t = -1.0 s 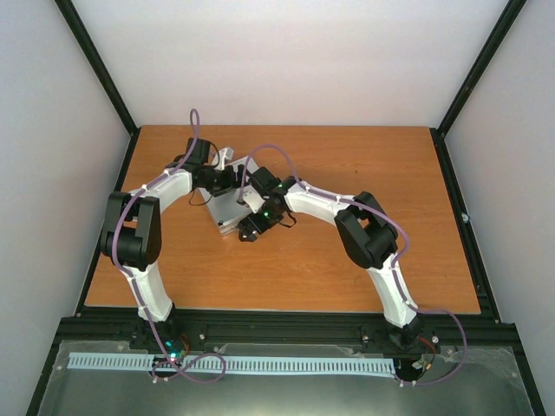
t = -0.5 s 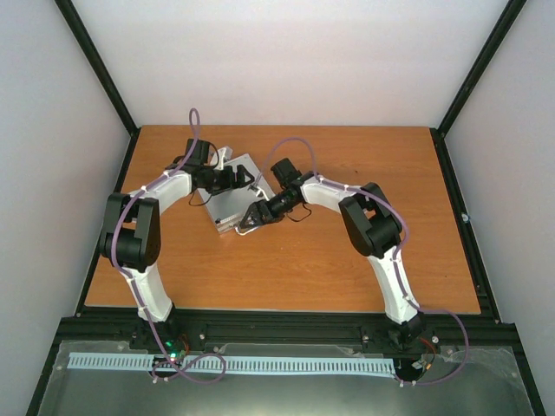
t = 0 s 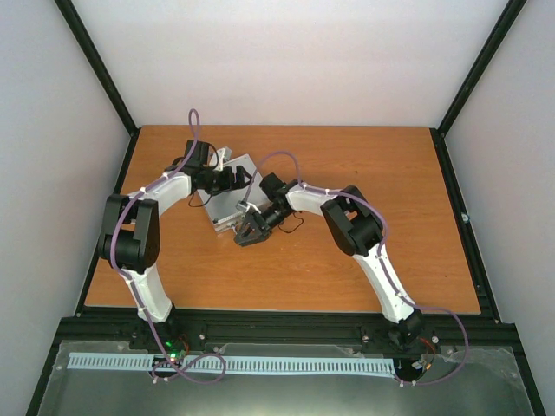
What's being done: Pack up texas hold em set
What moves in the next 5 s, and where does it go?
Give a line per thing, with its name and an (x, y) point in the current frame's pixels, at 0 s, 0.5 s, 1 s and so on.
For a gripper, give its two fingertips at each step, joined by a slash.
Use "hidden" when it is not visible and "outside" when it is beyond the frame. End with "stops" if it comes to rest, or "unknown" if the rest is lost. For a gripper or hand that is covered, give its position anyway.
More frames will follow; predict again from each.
robot's right gripper: (236, 241)/(241, 245) (241, 231)/(248, 235) (237, 222)/(247, 227) (240, 225)/(252, 228) (252, 231)/(264, 229) (252, 224)/(252, 224) (253, 225)/(254, 225) (253, 225)/(253, 225) (253, 223)/(253, 223) (249, 223)/(249, 223) (249, 226)/(249, 226)

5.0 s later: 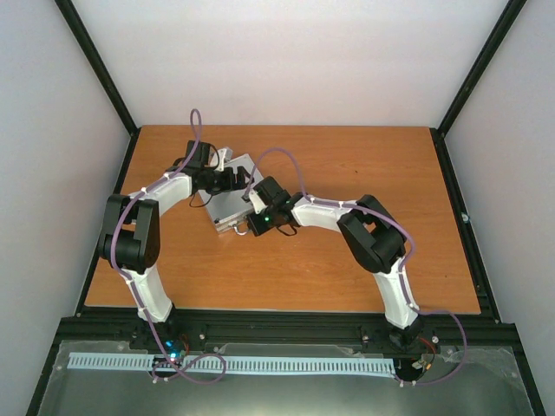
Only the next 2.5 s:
robot's left gripper: (233, 188)/(254, 183) (233, 188)/(254, 183) (232, 187)/(254, 183) (229, 188)/(252, 182) (209, 162)/(238, 158) (195, 162)/(226, 160)
robot's right gripper: (249, 226)/(249, 226) (249, 224)/(249, 224) (251, 223)/(251, 222) (253, 213)/(279, 197) (285, 202)/(316, 192) (299, 192)/(333, 186)

